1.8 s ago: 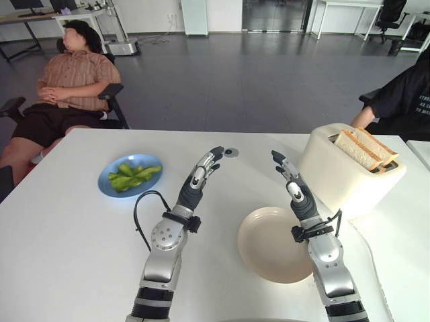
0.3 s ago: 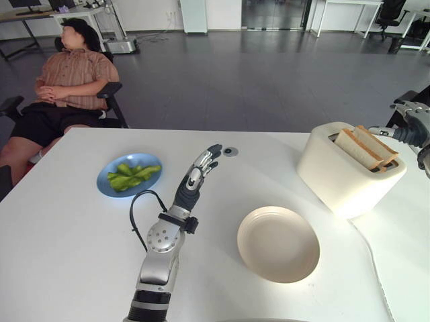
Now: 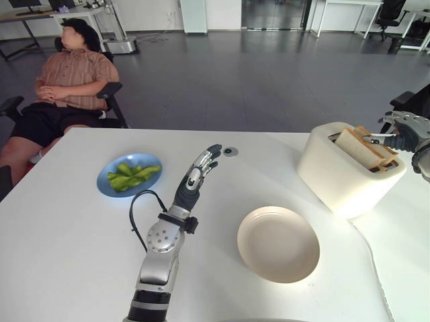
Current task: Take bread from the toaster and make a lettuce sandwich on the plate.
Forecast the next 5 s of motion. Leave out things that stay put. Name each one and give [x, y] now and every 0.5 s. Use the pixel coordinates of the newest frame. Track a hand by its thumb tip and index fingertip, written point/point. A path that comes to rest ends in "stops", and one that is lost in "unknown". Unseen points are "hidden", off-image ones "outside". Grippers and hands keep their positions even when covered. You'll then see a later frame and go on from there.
white bread slice: [372, 150] [381, 133] [302, 150] [288, 209] [278, 244] stops
left robot hand: [199, 169]/[221, 146] [192, 168]/[214, 146] [184, 166]/[206, 144] [183, 166]/[205, 143] [179, 164]/[200, 140] [153, 161]/[144, 138] [139, 176]/[118, 154] [129, 188]/[119, 172] [130, 189]/[123, 174] [139, 187]/[127, 171] [149, 186]/[131, 168]
right robot hand: [363, 138]/[378, 121] [382, 122]/[384, 105] [304, 134]/[290, 99] [284, 192]/[267, 168] [279, 207]/[257, 196] [299, 155]/[266, 141] [304, 138]/[267, 119] [300, 141]/[264, 121] [299, 142]/[263, 123] stops

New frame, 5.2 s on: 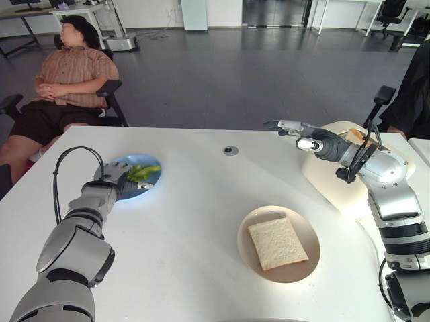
green lettuce leaf: [136, 174] [133, 176] [130, 177] [130, 177] [128, 176] [128, 175] [129, 175] [129, 176] [138, 176] [165, 180] [175, 184]
blue plate: [129, 176] [125, 175] [121, 173] [120, 172] [129, 167] [131, 165] [132, 165] [129, 166] [135, 167] [158, 170] [168, 173]
left robot hand: [153, 186]/[133, 166] [156, 186]/[135, 168] [159, 185]/[137, 169] [161, 181]/[146, 168] [148, 180]/[141, 168] [143, 177]/[130, 163] [141, 174]/[118, 157] [134, 184]/[122, 167] [138, 190]/[135, 174] [159, 191]/[159, 177] [166, 191]/[166, 179]
right robot hand: [296, 144]/[263, 125] [294, 145]/[261, 126] [293, 146]/[259, 127] [291, 147]/[259, 129] [288, 149]/[258, 131] stops

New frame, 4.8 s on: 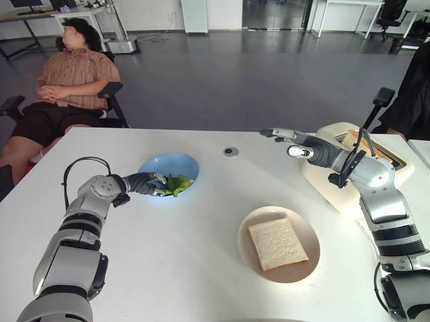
white bread slice: [277, 243] [277, 243] [277, 243] [277, 243] [277, 243] [277, 243] [277, 243] [277, 241] [277, 239] [269, 224] [264, 217]
green lettuce leaf: [174, 185] [177, 182] [178, 180] [176, 179] [174, 179] [173, 180] [188, 186] [228, 202] [267, 218] [268, 216] [264, 213]
beige plate: [278, 244] [278, 244] [278, 244] [278, 244] [278, 244] [278, 244] [278, 243] [278, 240] [278, 237] [269, 223] [265, 217]
left robot hand: [165, 193]/[166, 180] [167, 188]/[167, 177] [167, 176]/[167, 167] [167, 165]/[168, 158] [168, 171]/[170, 160] [170, 177]/[171, 163] [187, 188]/[188, 171] [225, 204]/[227, 187] [263, 220]/[266, 203] [273, 184]/[279, 170] [250, 154]/[248, 135]
right robot hand: [288, 151]/[259, 133] [287, 152]/[260, 133] [286, 153]/[260, 134] [285, 154]/[260, 136] [284, 155]/[259, 136] [283, 155]/[258, 137] [287, 150]/[262, 132] [298, 137]/[275, 119] [309, 123]/[288, 105] [312, 119]/[291, 99] [332, 131]/[336, 106]

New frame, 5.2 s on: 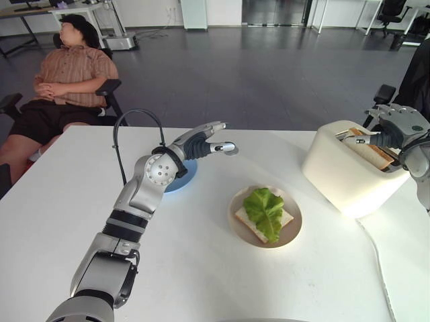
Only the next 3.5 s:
white bread slice: [264, 217] [264, 217] [264, 217] [264, 218] [266, 221] [266, 223] [265, 220] [259, 204]
white bread slice: [364, 154] [365, 151] [313, 161] [274, 182] [266, 202] [262, 204] [261, 201] [255, 189]
green lettuce leaf: [264, 213] [264, 213] [264, 213] [264, 215] [264, 221] [265, 221] [264, 218] [259, 204]
beige plate: [265, 217] [265, 217] [265, 217] [266, 217] [266, 220] [267, 221] [266, 218] [260, 203]
left robot hand: [234, 146]/[226, 124] [230, 148]/[224, 127] [230, 149]/[226, 131] [229, 150]/[227, 133] [229, 150]/[226, 134] [232, 170]/[231, 155] [242, 244]/[249, 233] [234, 235]/[240, 226]
right robot hand: [345, 140]/[365, 112] [354, 147]/[361, 120] [305, 151]/[303, 126] [269, 167]/[263, 148] [264, 184]/[263, 174] [270, 179]/[261, 180] [278, 212]/[269, 220] [277, 230]/[271, 226]

